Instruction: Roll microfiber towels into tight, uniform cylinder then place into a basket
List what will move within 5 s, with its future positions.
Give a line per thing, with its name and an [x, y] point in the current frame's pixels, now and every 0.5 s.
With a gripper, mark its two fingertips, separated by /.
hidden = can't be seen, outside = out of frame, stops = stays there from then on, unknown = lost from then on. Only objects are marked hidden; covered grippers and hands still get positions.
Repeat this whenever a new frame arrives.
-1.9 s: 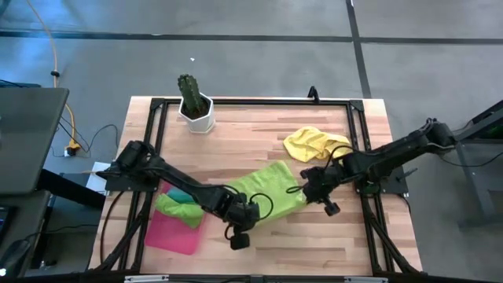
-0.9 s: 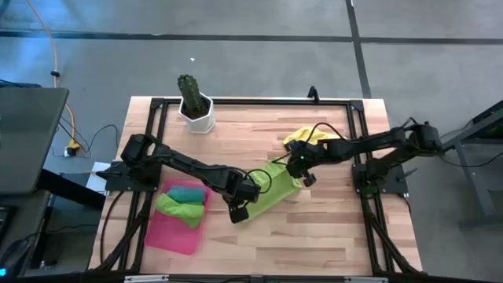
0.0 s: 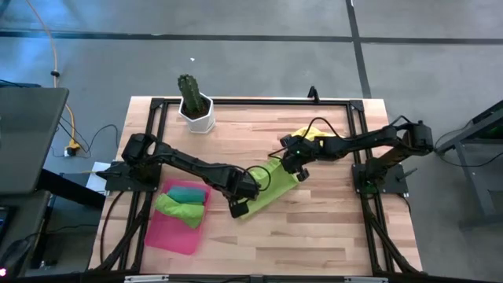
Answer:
light green microfiber towel: [263, 187] [263, 187] [264, 187] [264, 186] [269, 191] [271, 194] [272, 192] [276, 186] stops
robot's left gripper: [236, 194]/[236, 194] [230, 184]/[233, 191] [233, 192]/[235, 199] [243, 193]/[243, 200] [260, 208]/[261, 214] [262, 207]/[262, 213] [260, 208]/[260, 215] [269, 214]/[269, 220] [269, 205]/[270, 212] [267, 183]/[268, 189] [260, 181]/[261, 187]
robot's right gripper: [280, 162]/[279, 161] [282, 152]/[280, 146] [281, 176]/[281, 171] [288, 181]/[291, 176] [287, 154]/[289, 149] [290, 181]/[291, 176] [298, 175]/[301, 170] [288, 157]/[290, 152] [288, 155]/[290, 149] [282, 146]/[284, 140] [283, 148]/[286, 143]

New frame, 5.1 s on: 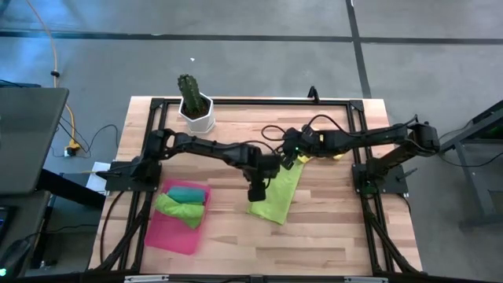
robot's left gripper: [260, 183]/[260, 189] [255, 207]/[252, 213] [249, 217]/[246, 223] [228, 206]/[225, 212] [220, 200]/[217, 206] [226, 190]/[225, 197] [246, 201]/[244, 208] [246, 209]/[244, 216] [249, 211]/[247, 218] [253, 210]/[250, 218] [254, 210]/[250, 218]
robot's right gripper: [282, 148]/[285, 144] [285, 183]/[286, 177] [286, 208]/[288, 202] [287, 213]/[289, 206] [288, 212]/[289, 206] [288, 206]/[289, 200] [283, 216]/[284, 209] [282, 225]/[282, 216] [282, 227]/[281, 218] [283, 224]/[283, 223] [283, 224]/[283, 224]

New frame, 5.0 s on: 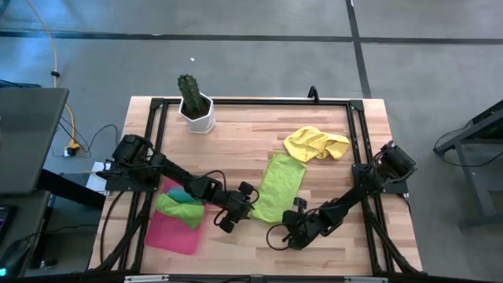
light green microfiber towel: [278, 189] [278, 189] [274, 191] [270, 192] [269, 190] stops
robot's left gripper: [254, 210]/[250, 218] [256, 210]/[252, 218] [250, 223]/[250, 225] [252, 227]/[252, 227] [254, 222]/[255, 223] [251, 217]/[254, 218] [249, 213]/[252, 215] [250, 212]/[253, 214] [250, 212]/[253, 214] [253, 214]/[255, 217] [255, 214]/[253, 220]
robot's right gripper: [283, 224]/[283, 224] [281, 224]/[281, 224] [281, 225]/[281, 225] [283, 225]/[283, 225] [285, 218]/[285, 217] [284, 217]/[285, 215] [284, 218]/[286, 213] [277, 222]/[276, 216] [276, 220]/[276, 214] [281, 219]/[281, 214] [281, 219]/[281, 214]

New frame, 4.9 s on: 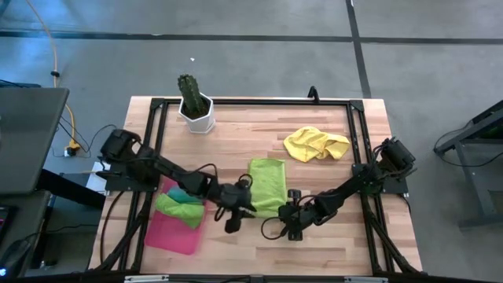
light green microfiber towel: [266, 189] [266, 187] [266, 185] [264, 186] [260, 188] [254, 197] [250, 200] [248, 201] stops
robot's left gripper: [256, 213]/[255, 218] [255, 213]/[253, 220] [256, 206]/[253, 216] [254, 206]/[252, 215] [252, 213]/[252, 216] [249, 226]/[249, 228] [247, 231]/[247, 231] [241, 230]/[241, 231] [239, 232]/[239, 232] stops
robot's right gripper: [281, 219]/[281, 214] [279, 218]/[280, 213] [277, 215]/[278, 210] [277, 215]/[277, 210] [276, 216]/[277, 211] [276, 222]/[276, 219] [269, 217]/[269, 217] [268, 215]/[268, 215] [268, 214]/[268, 213] [269, 225]/[266, 218] [269, 228]/[266, 221]

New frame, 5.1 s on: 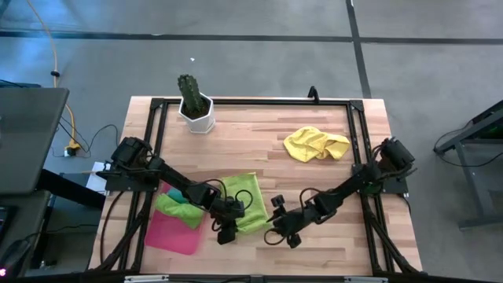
robot's left gripper: [237, 230]/[237, 230] [237, 230]/[237, 230] [235, 236]/[235, 236] [234, 233]/[234, 236] [231, 216]/[230, 221] [237, 219]/[235, 229] [239, 224]/[237, 233] [239, 216]/[238, 225] [238, 217]/[237, 221] stops

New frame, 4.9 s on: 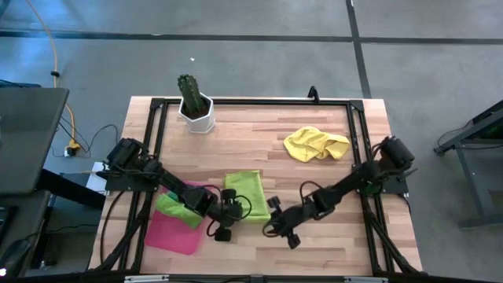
light green microfiber towel: [247, 197] [247, 197] [246, 197] [247, 198] [251, 199] [251, 200] [251, 200] [248, 202] [246, 206] stops
robot's left gripper: [238, 220]/[238, 220] [239, 220]/[238, 221] [238, 221]/[238, 221] [240, 222]/[240, 223] [240, 214]/[239, 221] [237, 214]/[235, 223] [236, 216]/[235, 224] [235, 221]/[235, 224] [233, 232]/[233, 232] [231, 233]/[231, 233] [234, 228]/[234, 228]
robot's right gripper: [266, 232]/[263, 227] [264, 225]/[261, 215] [263, 218]/[261, 209] [264, 217]/[263, 212] [266, 221]/[266, 221] [263, 221]/[263, 220] [262, 223]/[263, 223] [262, 223]/[262, 223] [263, 228]/[263, 223] [266, 232]/[262, 226] [265, 232]/[262, 226]

